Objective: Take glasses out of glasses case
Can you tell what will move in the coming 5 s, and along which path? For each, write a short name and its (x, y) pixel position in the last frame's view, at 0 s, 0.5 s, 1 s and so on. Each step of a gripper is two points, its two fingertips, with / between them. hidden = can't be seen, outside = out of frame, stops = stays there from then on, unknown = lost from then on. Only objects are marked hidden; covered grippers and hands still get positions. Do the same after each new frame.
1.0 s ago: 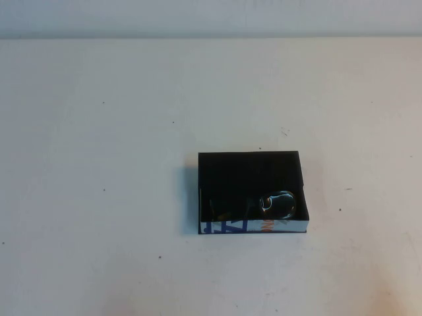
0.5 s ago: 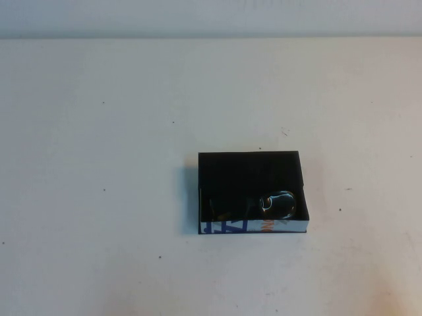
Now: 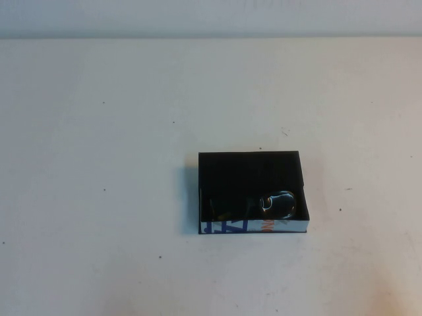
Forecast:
black-framed glasses: (253, 206) (253, 206) (253, 206) (253, 206) (253, 207) (253, 209) (254, 213) (255, 215) (254, 214) (253, 205) (275, 164)
robot's right gripper: outside outside outside outside outside (362, 162)/(362, 162) (307, 166)/(309, 161) (255, 206)/(256, 191) (251, 211)/(252, 196) (251, 217)/(252, 203) (256, 165)/(257, 162)

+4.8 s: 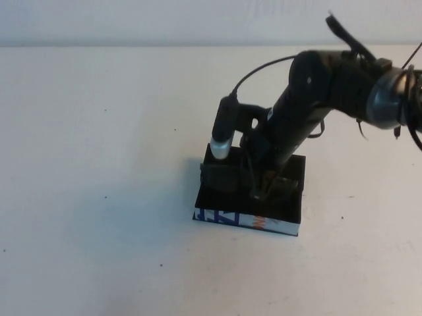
black-framed glasses: (249, 183) (313, 134) (397, 216) (387, 224) (381, 226) stops
robot's right gripper: (244, 182)/(244, 180) (306, 132)/(309, 131) (401, 205)/(404, 205) (392, 217)/(396, 218) (387, 210)/(399, 212) outside outside outside outside outside outside

